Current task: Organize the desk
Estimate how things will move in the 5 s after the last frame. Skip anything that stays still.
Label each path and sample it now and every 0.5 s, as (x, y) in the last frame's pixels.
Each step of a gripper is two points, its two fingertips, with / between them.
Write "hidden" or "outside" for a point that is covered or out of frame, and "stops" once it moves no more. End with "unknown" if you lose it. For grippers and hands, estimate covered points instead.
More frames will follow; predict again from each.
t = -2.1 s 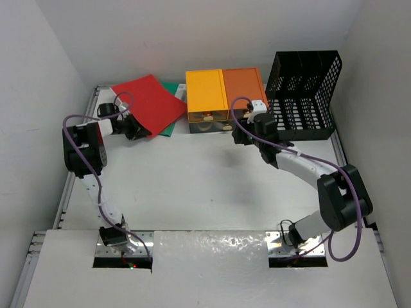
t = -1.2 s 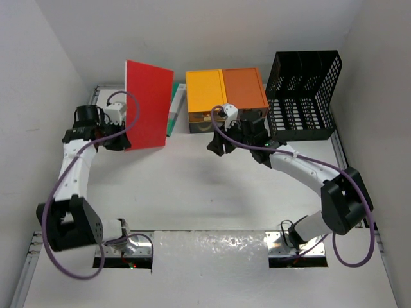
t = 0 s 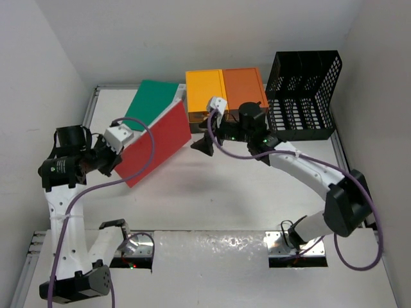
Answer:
red folder: (153, 144) (154, 158) (158, 159) (167, 159) (191, 139) (235, 93) (290, 52) (298, 59) (292, 71) (291, 73) (290, 79)
left gripper: (122, 160)/(119, 160) (125, 166)/(123, 164) (124, 165)/(122, 163) (123, 149)/(110, 140) (117, 122)/(93, 113) (112, 104)/(85, 103) (115, 106)/(90, 104) (117, 104)/(93, 102) (116, 99)/(93, 98) stops
right gripper: (191, 146)/(200, 125) (188, 158)/(184, 112) (168, 159)/(164, 137) (174, 159)/(173, 152) (203, 144)/(204, 139) (249, 109)/(252, 105) (296, 76)/(300, 74) (300, 78)/(304, 77) (293, 91)/(299, 91) (291, 94)/(298, 94) (289, 100)/(296, 101)

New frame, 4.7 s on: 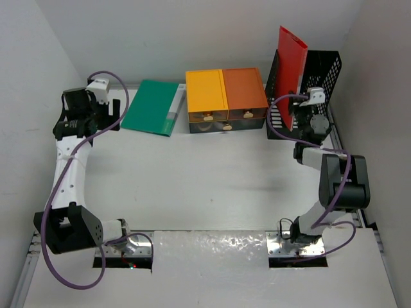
red folder: (290, 76) (290, 80) (291, 79) (290, 79) (292, 78) (297, 74) (297, 66) (294, 65) (290, 73) (288, 81) (288, 83)
left gripper: (116, 99)/(94, 98) (117, 99)/(94, 98) (117, 99)/(94, 98) (118, 99)/(95, 98) (118, 99)/(95, 98) (118, 99)/(95, 98) (118, 99)/(95, 98) (118, 100)/(95, 98) (118, 100)/(96, 98) (120, 101)/(97, 100) (145, 113)/(126, 106)
right gripper: (290, 97)/(296, 97) (289, 102)/(295, 103) (288, 90)/(295, 91) (290, 80)/(297, 81) (295, 77)/(301, 79) (298, 77)/(304, 79) (297, 74)/(303, 75) (294, 77)/(299, 79) (290, 86)/(295, 87) (283, 94)/(298, 95) (286, 89)/(309, 90)

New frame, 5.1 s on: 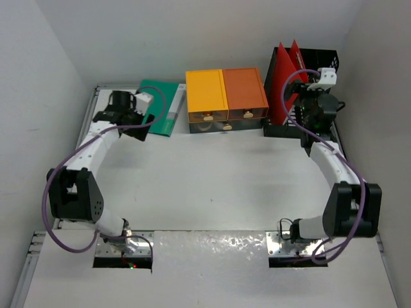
green folder: (153, 108) (153, 108) (153, 108) (153, 106) (151, 107) (149, 117) (147, 133) (148, 142) (147, 150) (148, 153) (154, 151)
left gripper: (152, 116)/(134, 108) (172, 141)/(158, 121) (176, 140)/(165, 120) (172, 128)/(170, 121) (166, 129)/(164, 123) (157, 137)/(155, 133) (147, 151)/(144, 147) (143, 157)/(141, 154) (140, 161)/(138, 158) (139, 154)/(130, 144) (142, 126)/(105, 96)
right gripper: (287, 87)/(311, 88) (284, 93)/(309, 94) (288, 95)/(313, 96) (289, 96)/(313, 98) (287, 99)/(310, 101) (257, 122)/(275, 112) (210, 160)/(219, 128) (185, 165)/(189, 136) (167, 160)/(166, 143) (159, 155)/(158, 149) (163, 155)/(165, 151)

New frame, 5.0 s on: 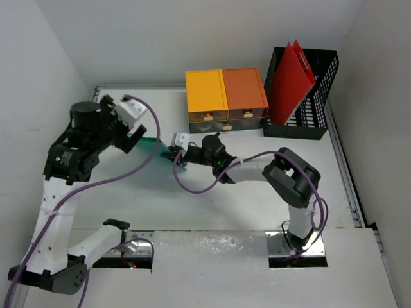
green folder: (154, 151) (159, 145) (178, 118) (263, 39) (308, 42) (348, 49) (337, 55) (326, 67) (318, 72) (313, 73) (310, 71)
left gripper: (143, 128)/(108, 97) (113, 102)/(51, 86) (110, 84)/(48, 79) (117, 75)/(59, 72) (130, 80)/(79, 73) (142, 85)/(98, 74) (140, 85)/(94, 74) (139, 86)/(94, 74) (141, 86)/(97, 73) (144, 89)/(101, 76) (146, 91)/(104, 77)
right gripper: (162, 155)/(164, 151) (176, 152)/(179, 149) (193, 120)/(197, 117) (271, 43)/(275, 41) (312, 48)/(317, 47) (349, 57)/(353, 58) (337, 68)/(341, 70) (324, 82)/(330, 83) (317, 91)/(322, 92) (311, 95)/(316, 96) (309, 92)/(314, 94)

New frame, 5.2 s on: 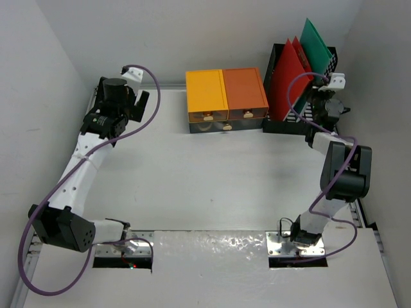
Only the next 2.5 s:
green folder: (309, 69) (308, 72) (304, 77) (306, 78) stops
left gripper: (146, 92)/(104, 78) (147, 93)/(107, 78) (148, 94)/(108, 79) (150, 103)/(111, 88) (145, 135)/(112, 122) (140, 157)/(108, 143)
right gripper: (309, 91)/(314, 92) (307, 92)/(312, 94) (305, 96)/(311, 97) (300, 104)/(321, 104) (294, 152)/(309, 148) (287, 170)/(298, 176)

